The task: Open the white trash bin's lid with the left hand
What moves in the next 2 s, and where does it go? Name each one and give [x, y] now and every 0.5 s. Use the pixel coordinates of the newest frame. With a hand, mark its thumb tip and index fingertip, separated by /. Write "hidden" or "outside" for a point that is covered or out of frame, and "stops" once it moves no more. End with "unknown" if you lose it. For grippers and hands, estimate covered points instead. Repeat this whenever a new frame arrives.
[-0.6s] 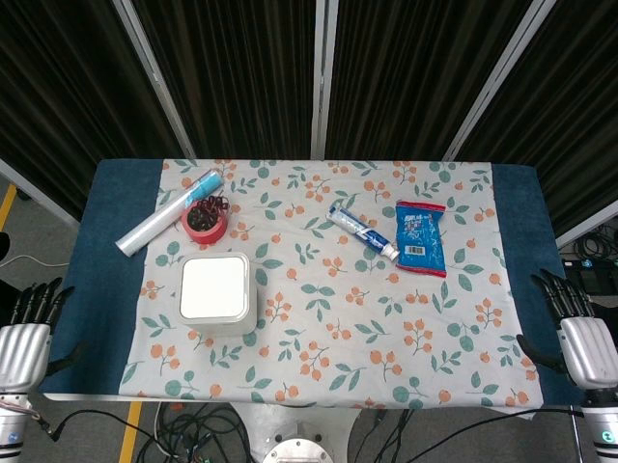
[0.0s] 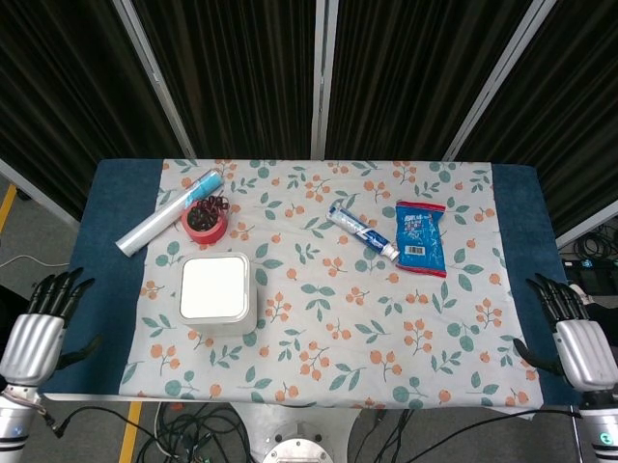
white trash bin lid: [213, 287] [213, 287] [213, 288] [211, 283] [208, 255]
left robot hand: [99, 339]/[94, 280] [170, 343]/[192, 286] [183, 343]/[210, 298] [170, 335]/[185, 294] [105, 319]/[100, 263]

